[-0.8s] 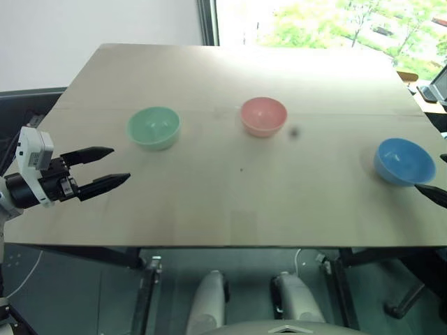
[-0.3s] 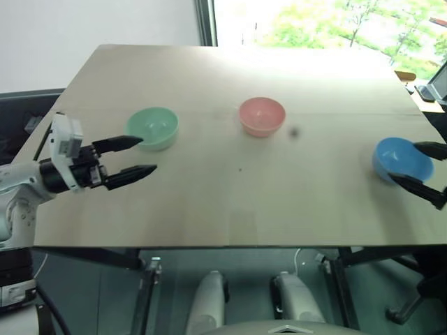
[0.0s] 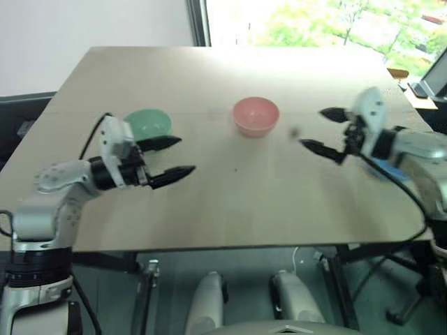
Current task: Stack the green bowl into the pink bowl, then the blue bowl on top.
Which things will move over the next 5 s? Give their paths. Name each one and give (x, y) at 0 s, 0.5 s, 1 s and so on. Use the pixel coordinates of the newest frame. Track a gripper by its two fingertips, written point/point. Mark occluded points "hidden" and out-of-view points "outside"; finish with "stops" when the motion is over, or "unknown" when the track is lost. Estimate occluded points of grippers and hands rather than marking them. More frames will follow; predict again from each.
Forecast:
pink bowl: (261, 117) (261, 117) (260, 110) (254, 135) (253, 144) stops
green bowl: (149, 128) (149, 128) (149, 128) (149, 128) (149, 128) (149, 128) (149, 128) (156, 123) (186, 127) (222, 134) (258, 140)
left gripper: (182, 139)/(196, 167) (182, 147)/(203, 172) (174, 147)/(197, 172) (175, 140)/(198, 164) (164, 129)/(188, 153) (153, 127)/(173, 152) (156, 134)/(169, 153) (167, 138)/(173, 147) (187, 132)/(191, 144) (208, 125)/(212, 143) (229, 118)/(233, 142)
right gripper: (319, 112)/(299, 140) (253, 120)/(242, 144) (254, 126)/(251, 132) (251, 148)/(249, 156) (256, 129)/(247, 153) (302, 121)/(285, 154) (319, 120)/(301, 156) (316, 113)/(299, 151) (335, 127)/(316, 157) (357, 146)/(338, 166) (380, 165)/(360, 175)

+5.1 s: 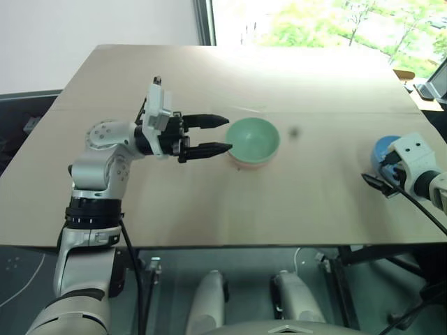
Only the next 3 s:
blue bowl: (402, 161) (392, 146) (334, 122) (270, 120) (254, 139) stops
left gripper: (229, 121)/(233, 146) (213, 129)/(218, 160) (182, 141)/(190, 173) (149, 153)/(163, 186) (148, 151)/(165, 184) (165, 149)/(180, 180) (169, 149)/(188, 174)
right gripper: (381, 163)/(361, 174) (371, 155)/(359, 162) (322, 139)/(314, 145) (267, 137)/(260, 147) (253, 123)/(248, 144) (311, 128)/(300, 147) (351, 144)/(332, 171)

